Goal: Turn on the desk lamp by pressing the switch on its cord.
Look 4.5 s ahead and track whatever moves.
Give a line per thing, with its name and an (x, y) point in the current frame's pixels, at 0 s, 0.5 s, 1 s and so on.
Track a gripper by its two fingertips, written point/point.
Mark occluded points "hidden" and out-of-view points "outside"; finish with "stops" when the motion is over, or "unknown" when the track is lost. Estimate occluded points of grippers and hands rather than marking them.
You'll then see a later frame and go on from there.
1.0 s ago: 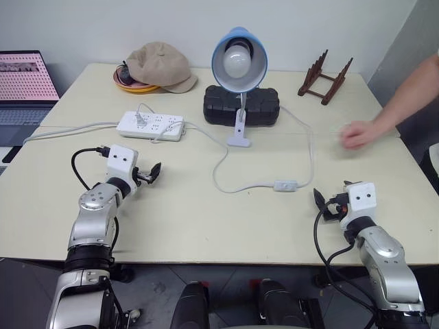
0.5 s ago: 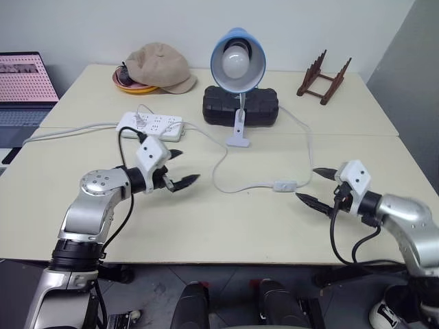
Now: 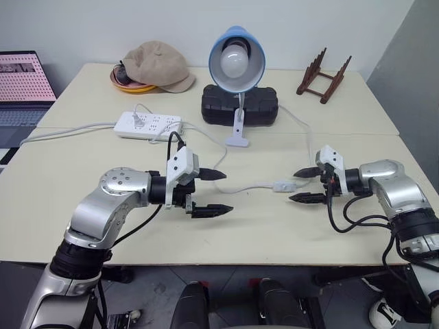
white inline cord switch: (285, 186) (285, 186) (282, 183) (262, 158) (263, 169) (263, 170) (265, 170) (265, 171) (266, 179) (269, 181)
left gripper: (234, 208)/(227, 176) (233, 204)/(225, 174) (234, 205)/(224, 177) (257, 180)/(246, 169) (263, 170)/(252, 163) (263, 170)/(252, 164) (262, 167)/(256, 164) (251, 173)/(241, 165) (224, 184)/(209, 160) (211, 183)/(198, 156)
right gripper: (288, 197)/(293, 175) (285, 195)/(288, 180) (287, 188)/(289, 180) (268, 166)/(273, 162) (270, 178)/(277, 172) (270, 178)/(277, 173) (271, 179)/(279, 173) (271, 178)/(277, 173) (272, 185)/(276, 177) (282, 191)/(288, 172)

